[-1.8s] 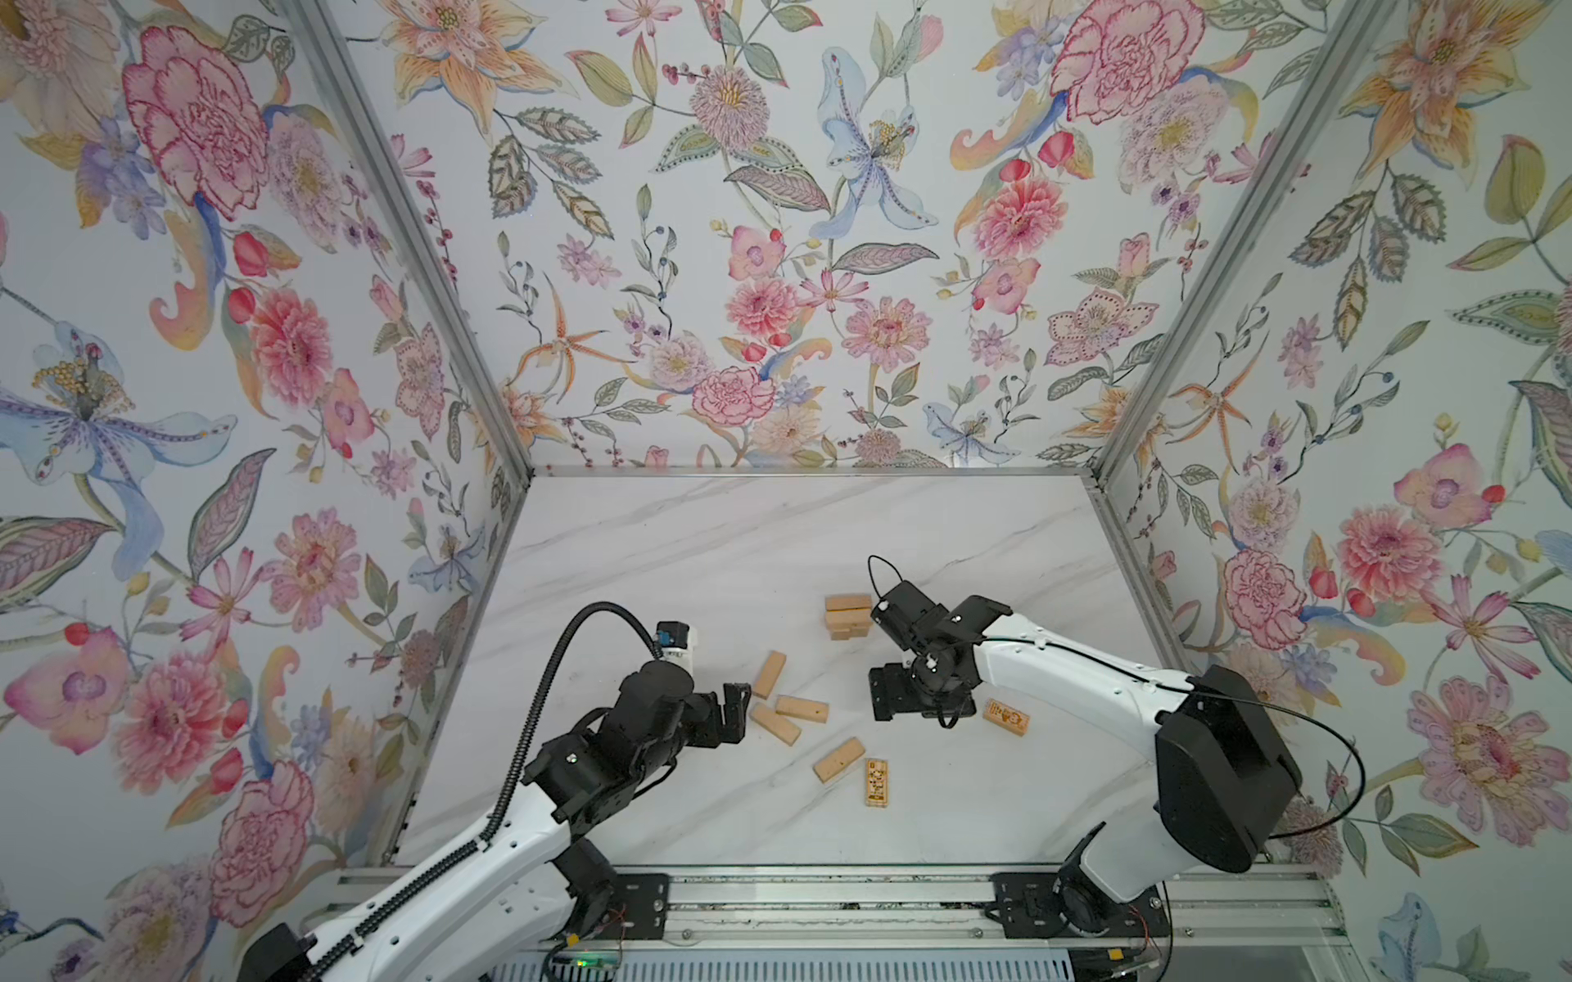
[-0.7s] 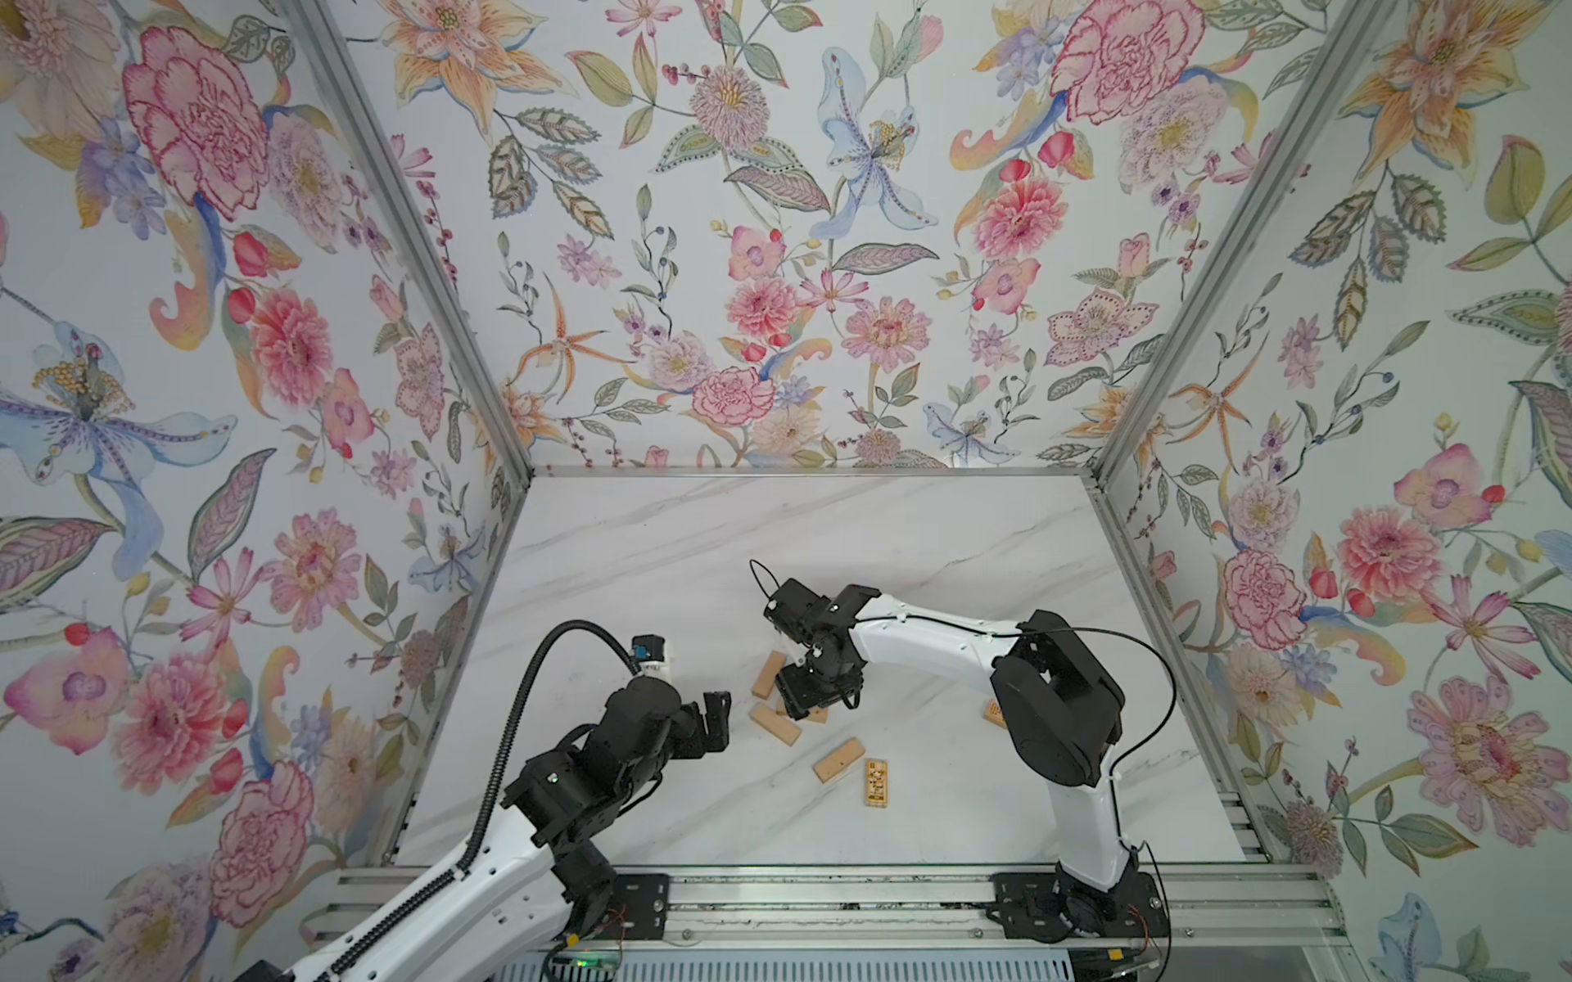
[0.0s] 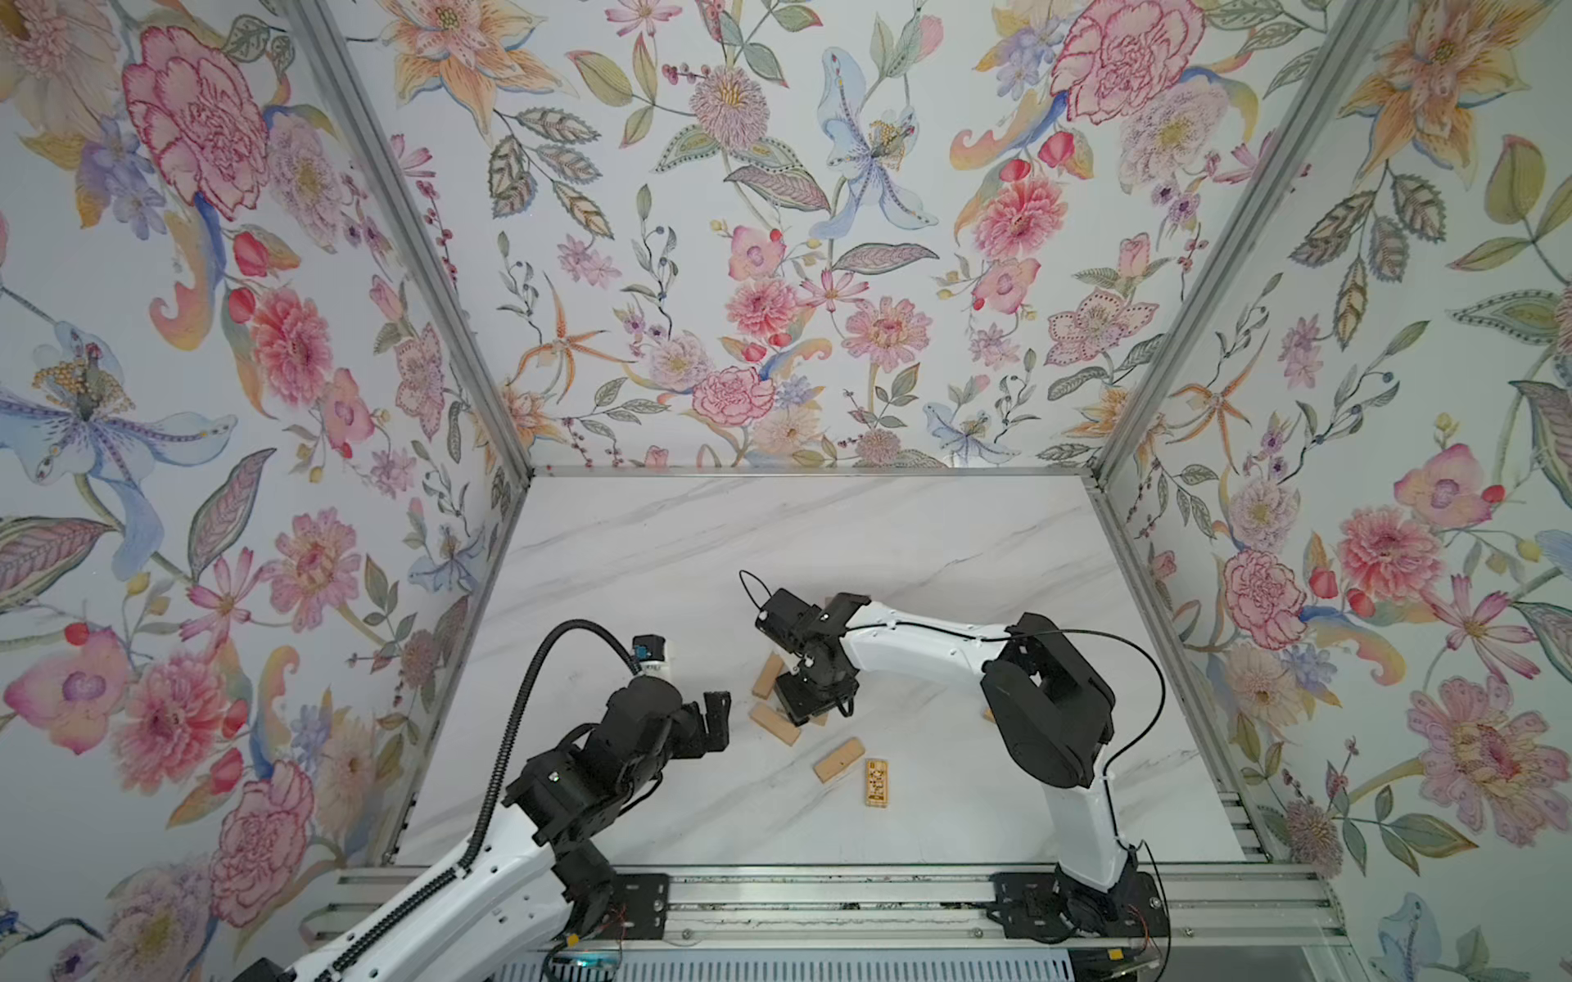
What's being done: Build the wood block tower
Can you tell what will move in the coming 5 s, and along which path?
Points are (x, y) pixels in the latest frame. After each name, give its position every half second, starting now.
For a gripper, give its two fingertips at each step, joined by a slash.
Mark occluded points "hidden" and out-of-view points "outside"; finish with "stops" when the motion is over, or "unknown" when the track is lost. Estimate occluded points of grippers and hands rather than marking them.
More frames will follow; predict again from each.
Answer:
plain wood block: (808, 707) (813, 705) (828, 670) (842, 609) (842, 608) (841, 606) (839, 606) (838, 606) (838, 606) hidden hidden
robot's left gripper: (667, 702)/(729, 699) (667, 703)/(729, 700) (672, 691)/(736, 692) (676, 639)/(739, 641) (677, 630)/(740, 634) (675, 629)/(737, 633) (672, 628)/(734, 632) (671, 628)/(734, 632) (658, 649)/(721, 651) (642, 660)/(706, 656) (639, 665)/(703, 659)
robot's right gripper: (791, 718)/(820, 703) (805, 711)/(818, 704) (822, 662)/(836, 658) (830, 609)/(844, 608) (838, 613)/(852, 613) (836, 611)/(850, 610) (832, 611)/(848, 611) (824, 605)/(856, 606) (780, 629)/(820, 630) (754, 666)/(792, 666) (754, 674)/(789, 674)

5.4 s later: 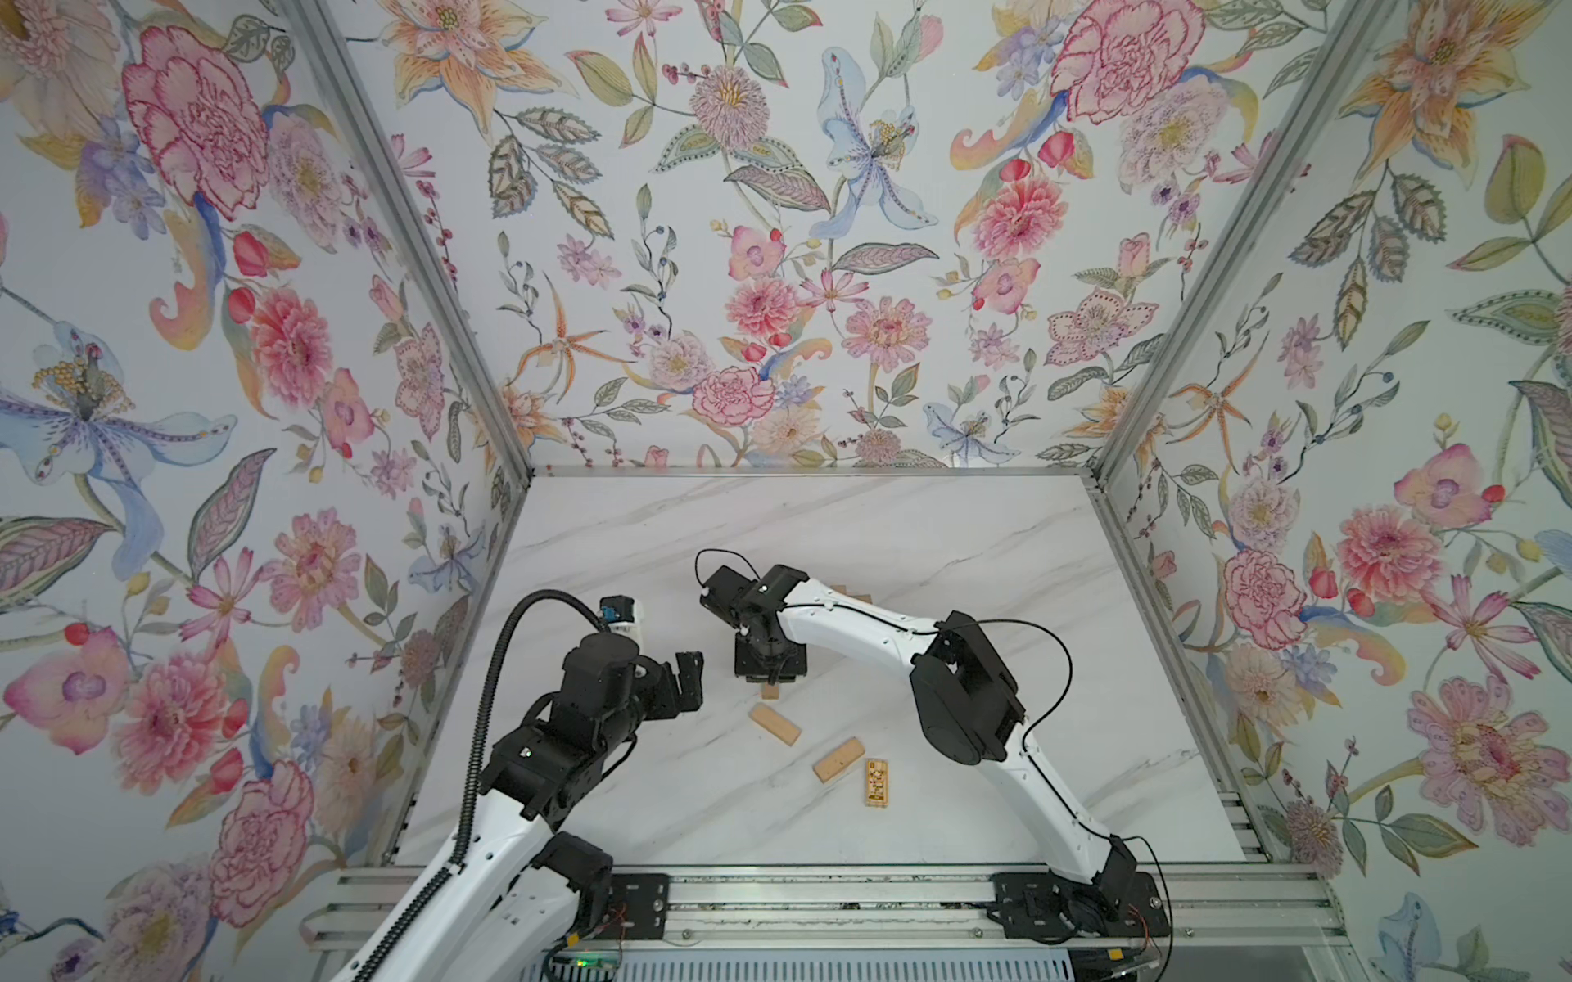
plain wood block: (771, 678) (781, 658) (872, 592) (874, 604) (866, 604) stops
robot's left gripper: (636, 664)/(701, 658) (641, 666)/(705, 659) (673, 644)/(734, 640) (691, 627)/(751, 623) (692, 622)/(753, 618) (691, 619)/(752, 615) (692, 617)/(753, 614) (685, 617)/(747, 614) (656, 658)/(720, 655) (664, 704)/(724, 698) (660, 716)/(720, 706)
robot's right gripper: (762, 677)/(778, 677) (773, 656)/(788, 656) (852, 598)/(866, 599) (865, 606)/(879, 606) (855, 600)/(868, 600) (851, 606)/(865, 607) (844, 600)/(872, 601) (843, 581)/(887, 584) (809, 700)/(870, 685) (814, 763)/(873, 741) (807, 779)/(863, 752)

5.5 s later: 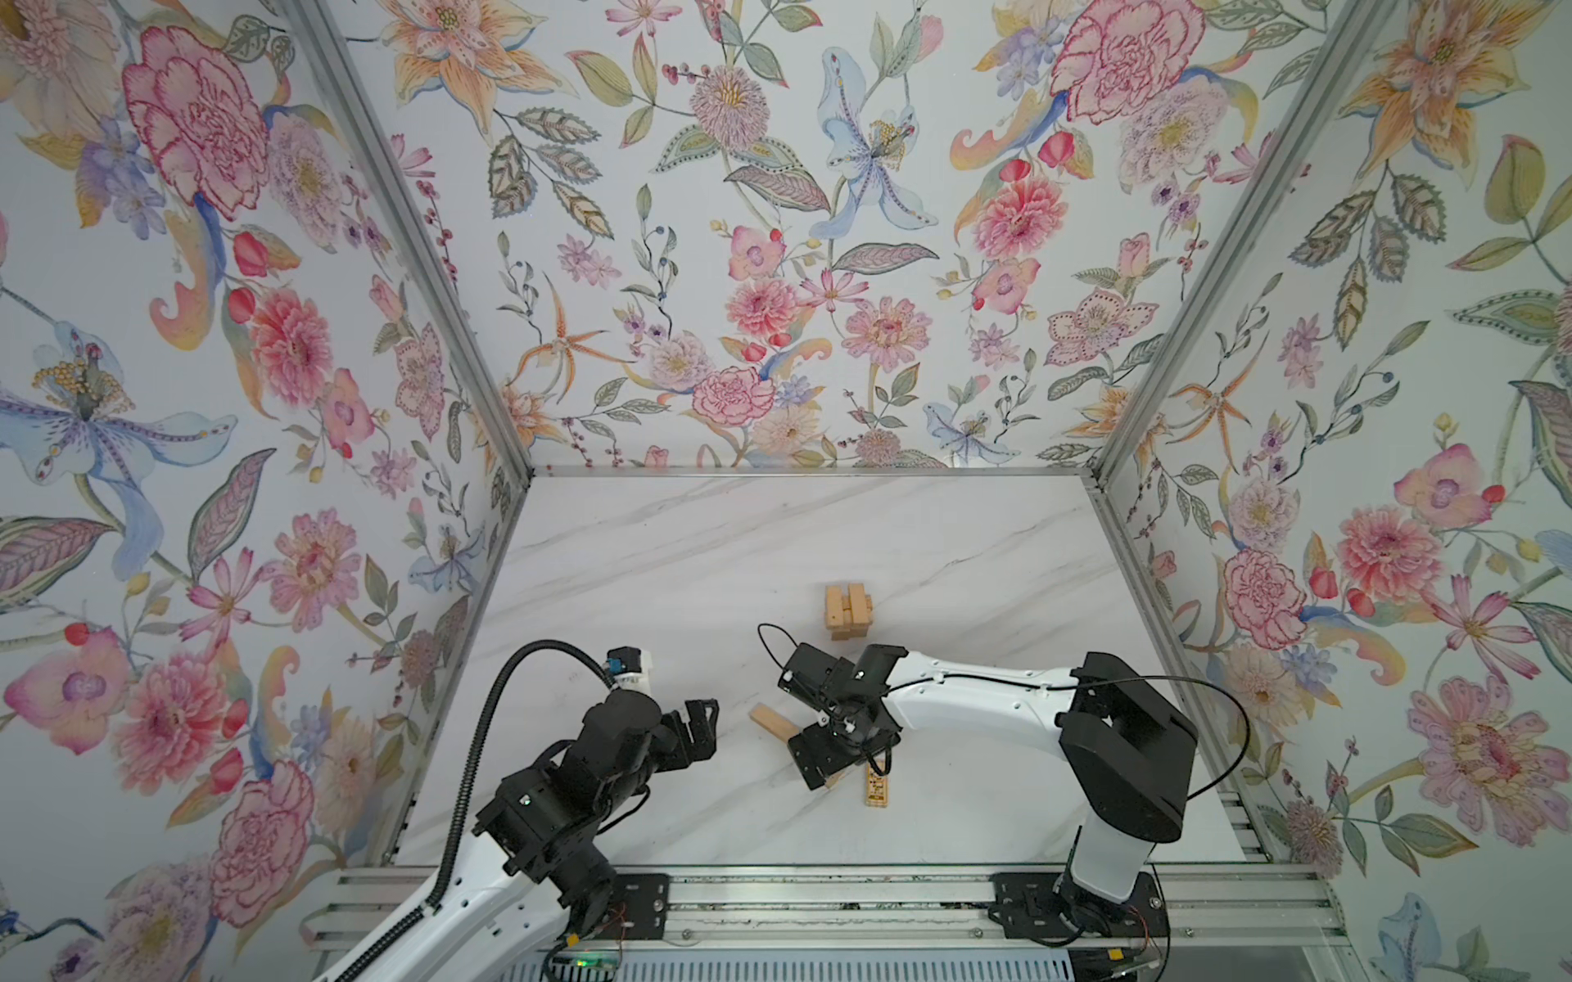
plain wood block: (838, 759) (845, 771) hidden hidden hidden hidden hidden (858, 598) stops
robot's left gripper: (656, 717)/(717, 707) (656, 717)/(716, 707) (654, 716)/(715, 705) (655, 714)/(716, 702) (653, 714)/(714, 702) (652, 714)/(714, 701) (655, 685)/(719, 676) (655, 639)/(720, 634) (658, 629)/(721, 624) stops
robot's right gripper: (806, 776)/(860, 748) (809, 779)/(862, 745) (815, 780)/(863, 738) (827, 788)/(870, 741) (827, 790)/(865, 743) (832, 777)/(859, 745) (820, 691)/(860, 669) (824, 609)/(867, 601) (829, 594)/(872, 590) stops

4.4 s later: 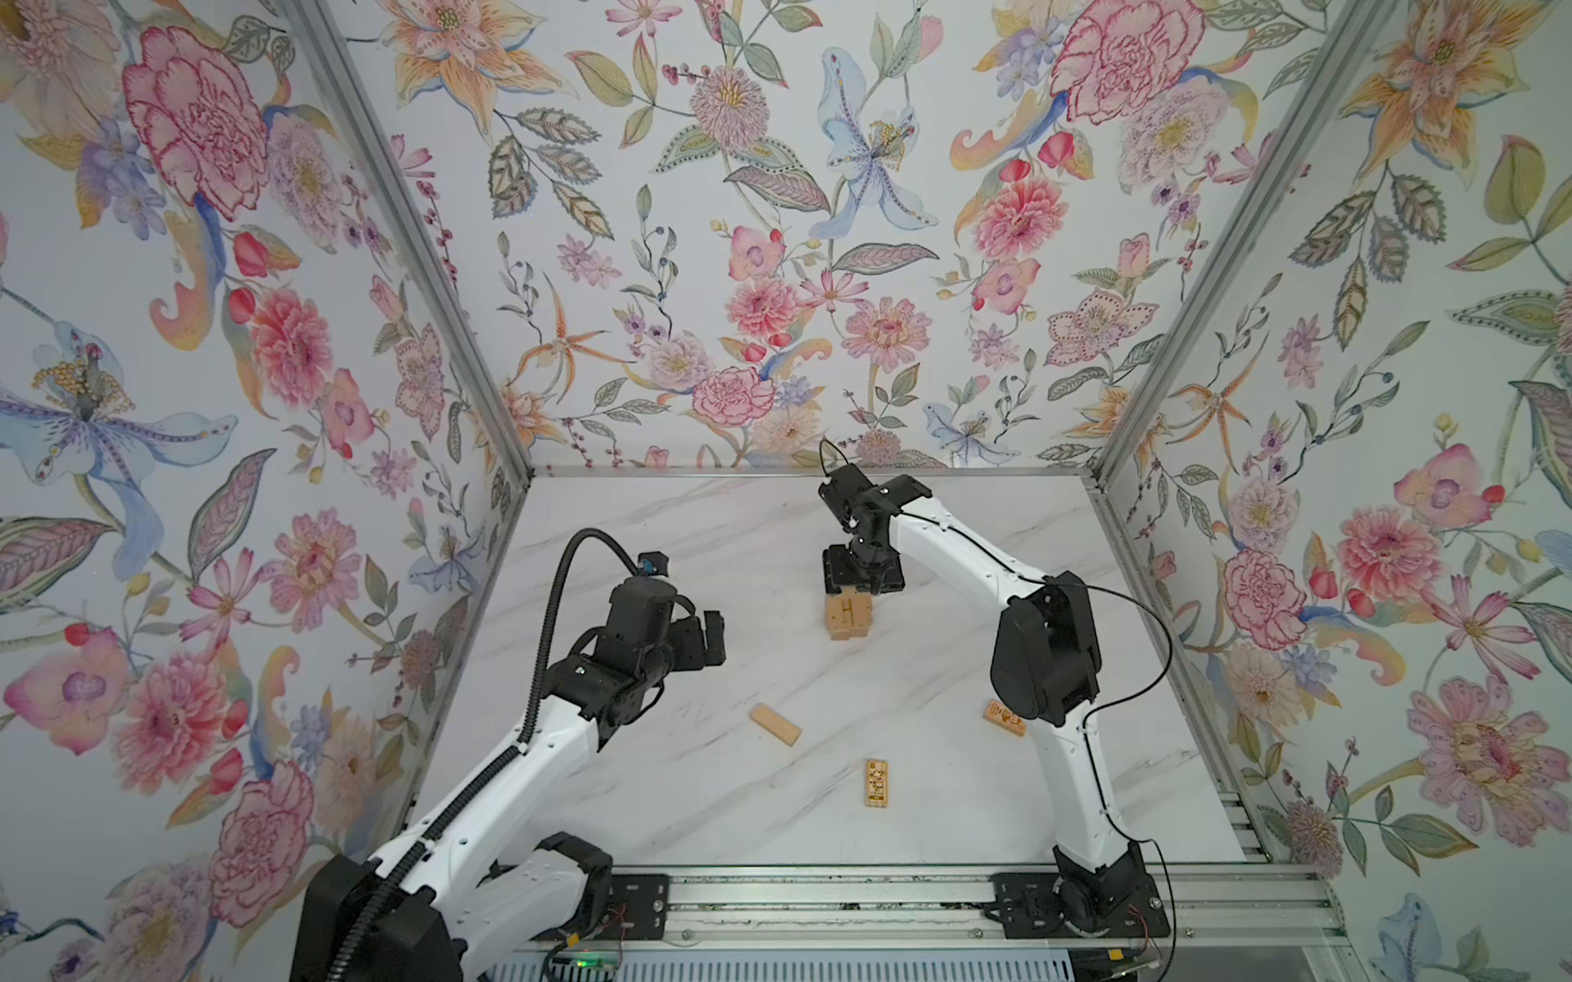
robot's left gripper: (658, 626)/(721, 622) (654, 625)/(716, 620) (650, 624)/(713, 619) (675, 642)/(737, 644) (731, 709)/(790, 728) (749, 706)/(803, 737) (759, 705)/(809, 742) (750, 709)/(798, 744) (758, 708)/(798, 734) (805, 636)/(853, 647) (818, 617)/(866, 620)
robot's right gripper: (833, 591)/(875, 589) (828, 591)/(870, 590) (817, 592)/(874, 590) (824, 570)/(888, 569) (895, 647)/(964, 646) (924, 672)/(993, 675) (943, 663)/(1010, 672) (943, 663)/(1010, 671) (944, 662)/(1011, 671) (960, 653)/(1028, 664) (986, 645)/(1053, 662)

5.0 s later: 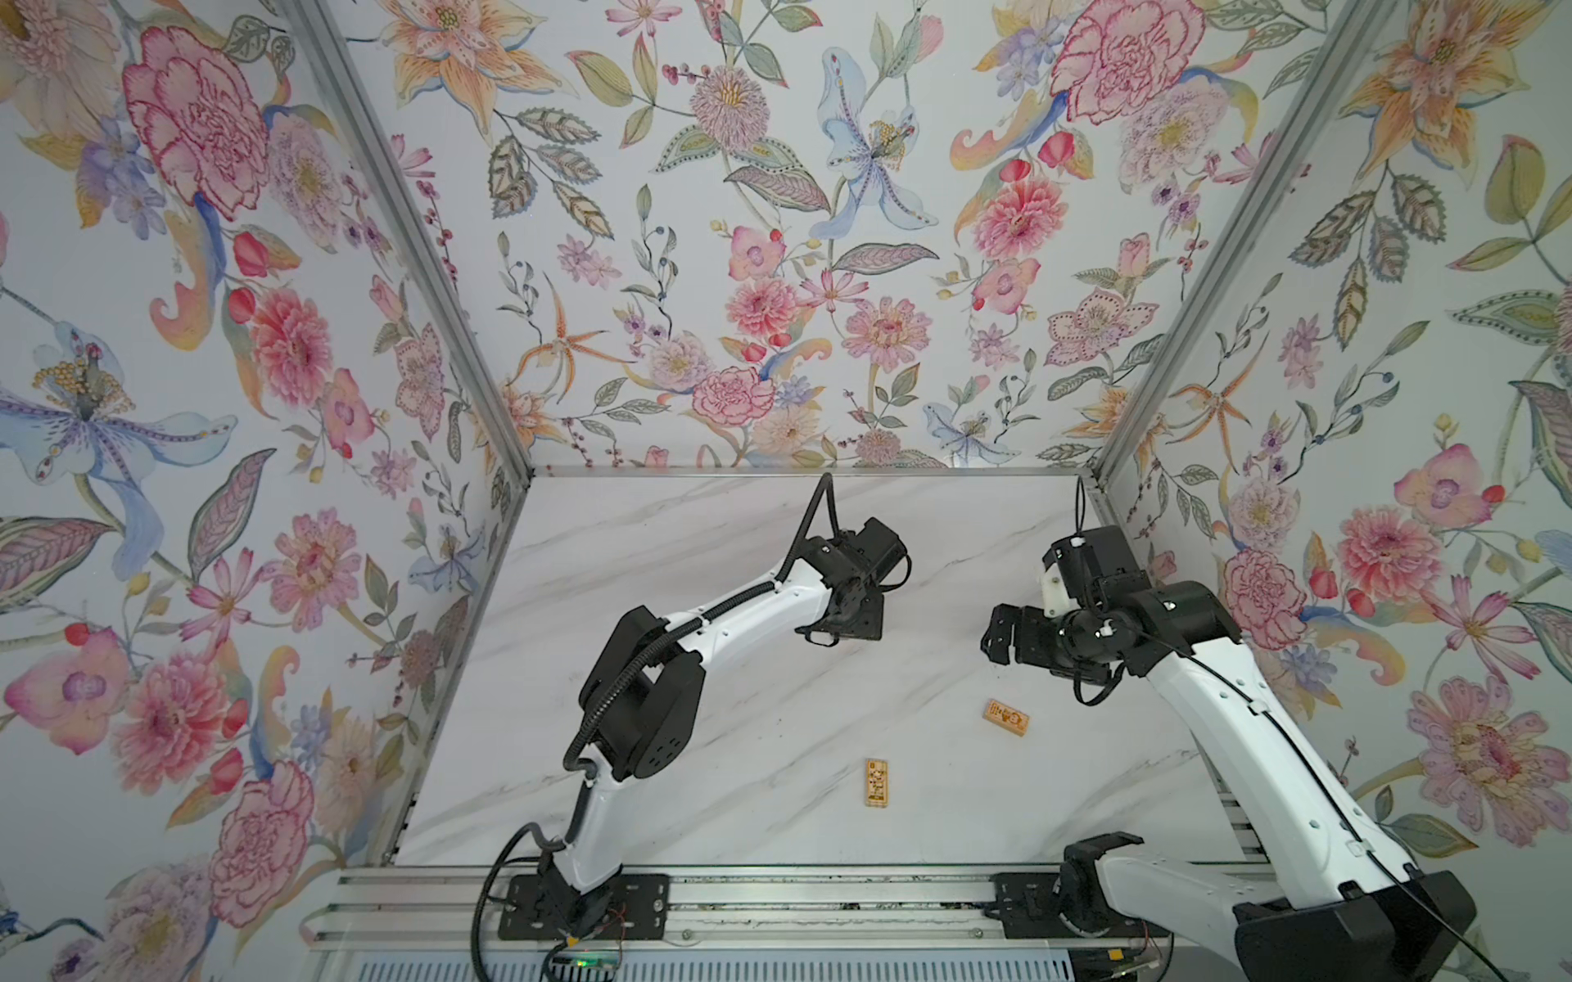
robot's left gripper: (817, 619)/(865, 622) (822, 605)/(869, 607) (821, 607)/(868, 607) (824, 608)/(871, 607) (823, 607)/(876, 607) (819, 599)/(877, 599) (708, 618)/(776, 616) (678, 662)/(746, 672) (671, 668)/(739, 682) stops
robot's right gripper: (984, 645)/(1052, 661) (1011, 634)/(1076, 656) (1007, 633)/(1070, 655) (1008, 637)/(1072, 659) (1010, 637)/(1074, 659) (1009, 638)/(1073, 658) (939, 674)/(995, 683) (865, 751)/(912, 755) (852, 773)/(890, 777) (861, 780)/(891, 784) (863, 782)/(883, 784)

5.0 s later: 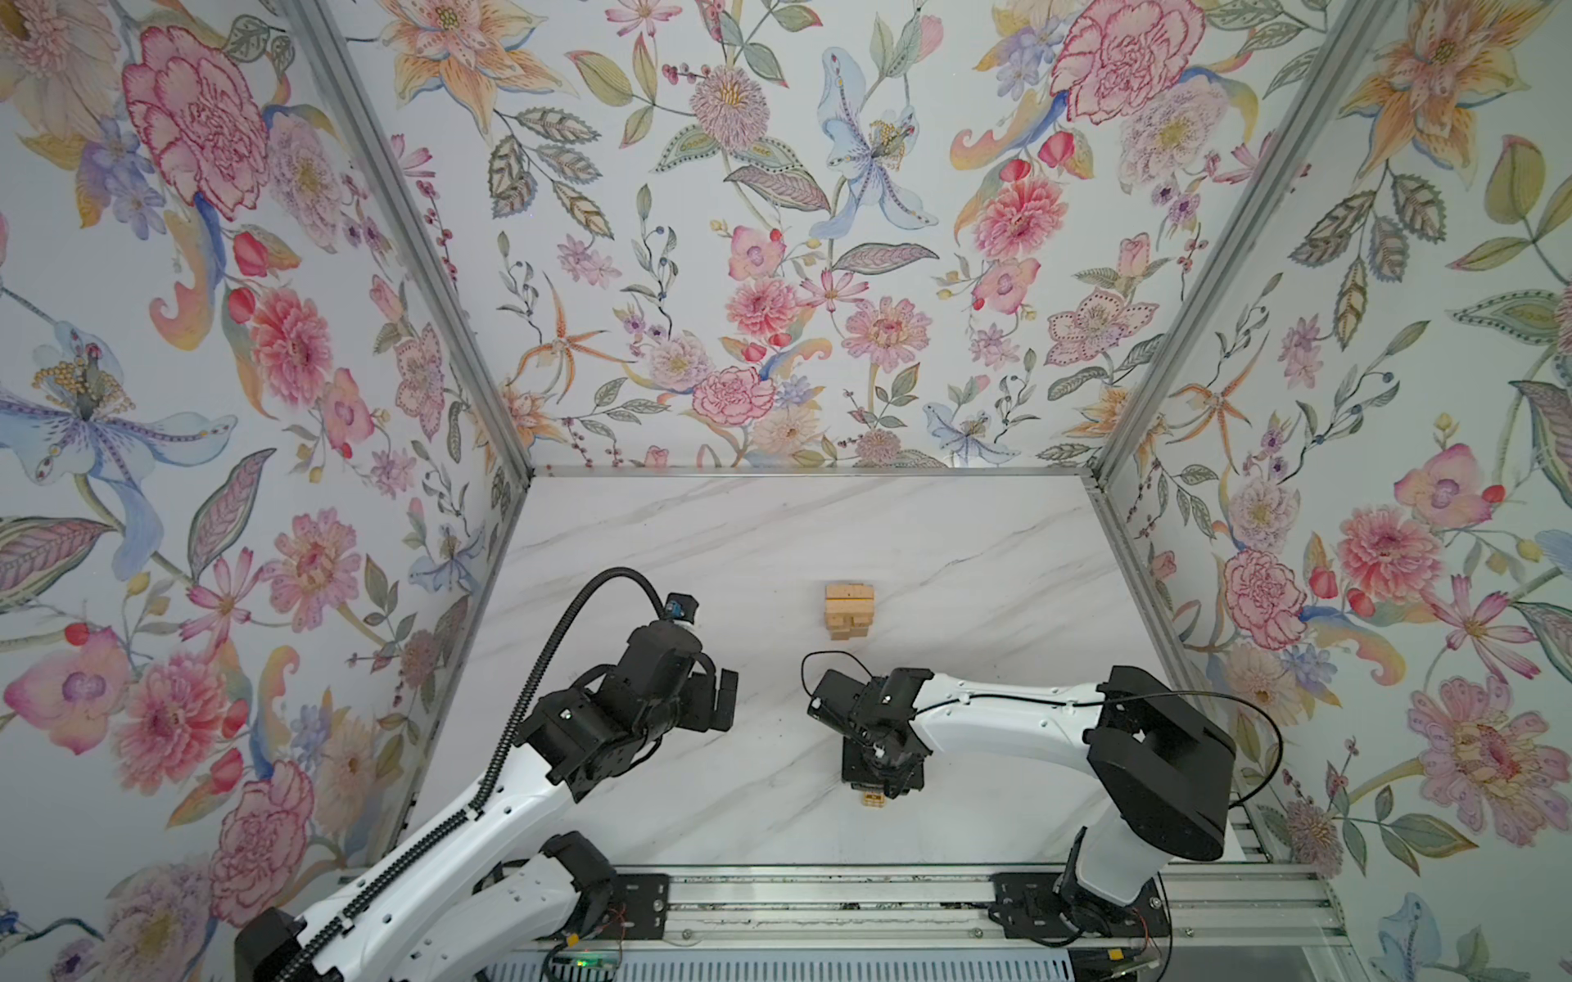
printed wood block: (875, 781) (847, 707) (847, 615) (841, 593) stops
robot's left gripper: (668, 668)/(736, 681) (659, 658)/(726, 668) (676, 608)/(742, 616) (675, 576)/(739, 583) (672, 573)/(735, 580) (669, 570)/(732, 576) (666, 569)/(729, 575) (665, 569)/(728, 575) (671, 566)/(733, 571) (724, 592)/(786, 602) (724, 595)/(788, 602)
robot's right gripper: (863, 782)/(883, 784) (837, 713)/(856, 715) (836, 615)/(854, 617) (828, 588)/(846, 589) (834, 592)/(852, 593) (835, 588)/(852, 589) (834, 591)/(851, 592) (822, 592)/(860, 594) (891, 596)/(938, 601) (976, 696)/(1023, 718) (1006, 704)/(1040, 725)

